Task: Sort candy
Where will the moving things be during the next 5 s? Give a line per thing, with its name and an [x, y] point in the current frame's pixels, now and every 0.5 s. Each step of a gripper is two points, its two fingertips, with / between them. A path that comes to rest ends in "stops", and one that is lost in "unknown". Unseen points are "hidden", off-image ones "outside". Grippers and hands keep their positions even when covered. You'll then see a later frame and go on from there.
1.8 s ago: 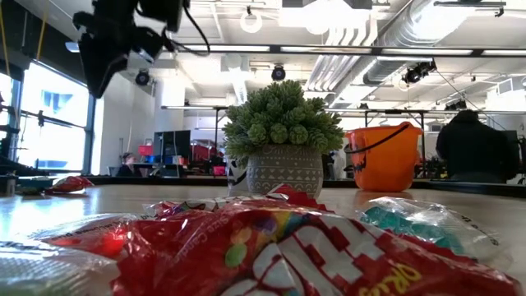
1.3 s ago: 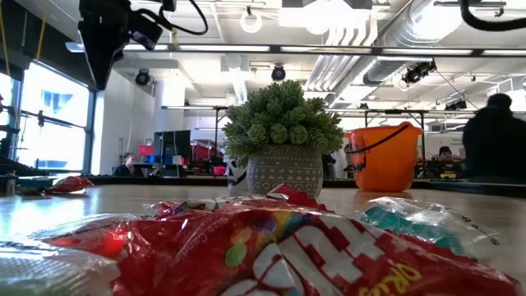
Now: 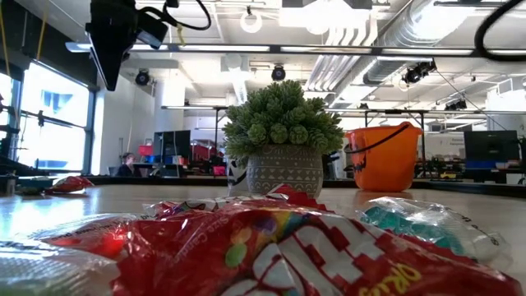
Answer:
red candy packet: hidden [449, 67] [407, 81] hidden hidden hidden hidden hidden hidden hidden hidden
robot's left gripper: [111, 90]/[112, 87] [131, 90]/[133, 87] [138, 91]/[139, 88] [139, 91]/[143, 89] [138, 91]/[142, 89] [138, 91]/[141, 88] [137, 88]/[139, 86] [134, 86]/[135, 83] [130, 84]/[130, 80] stops
robot's right gripper: outside outside [393, 89]/[393, 89] [379, 101]/[380, 101] [378, 99]/[387, 105] [428, 61]/[437, 74] outside outside outside outside outside

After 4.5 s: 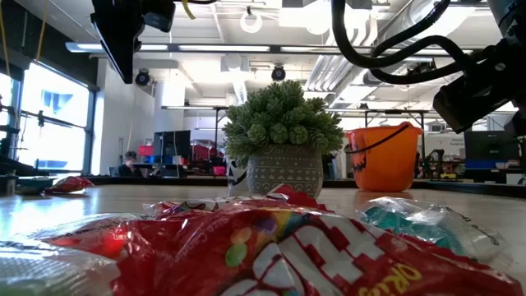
red candy packet: hidden hidden hidden hidden hidden [466, 111] [387, 91] [336, 86] [345, 101] [383, 122] hidden
robot's left gripper: [128, 82]/[128, 78] [128, 82]/[128, 78] [129, 82]/[129, 78] [129, 82]/[130, 78] [130, 82]/[130, 78] [131, 83]/[131, 79] [133, 83]/[133, 80] [135, 84]/[136, 81] [137, 84]/[139, 82] [136, 84]/[139, 82] [140, 86]/[143, 84]
robot's right gripper: outside outside outside outside outside [511, 125]/[511, 125] [369, 86]/[369, 86] [321, 78]/[321, 78] [341, 98]/[341, 98] [380, 121]/[380, 121] [404, 131]/[406, 130]

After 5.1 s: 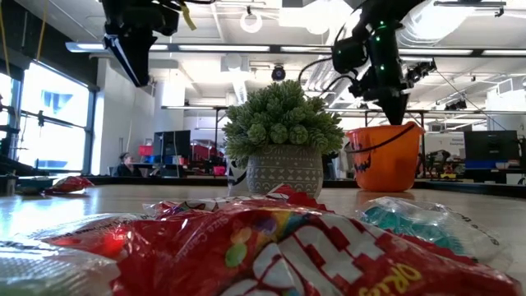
robot's left gripper: [140, 86]/[144, 85] [138, 87]/[143, 85] [136, 87]/[139, 85] [126, 81]/[124, 76] [122, 79]/[122, 72] [122, 79]/[122, 72] [123, 79]/[119, 73] [124, 79]/[120, 73] [122, 79]/[122, 73] [118, 77]/[119, 70] [109, 71]/[110, 64]
robot's right gripper: [397, 130]/[399, 129] [404, 103]/[408, 105] [453, 44]/[457, 50] outside outside outside outside outside outside outside outside

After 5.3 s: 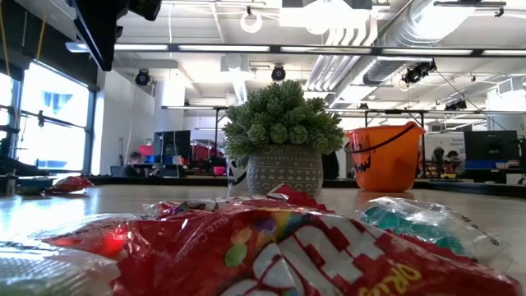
robot's left gripper: [106, 69]/[107, 62] [106, 69]/[107, 61] [107, 69]/[108, 62] [107, 69]/[108, 62] [109, 69]/[107, 62] [125, 68]/[122, 61] [186, 37]/[185, 26] outside outside outside outside

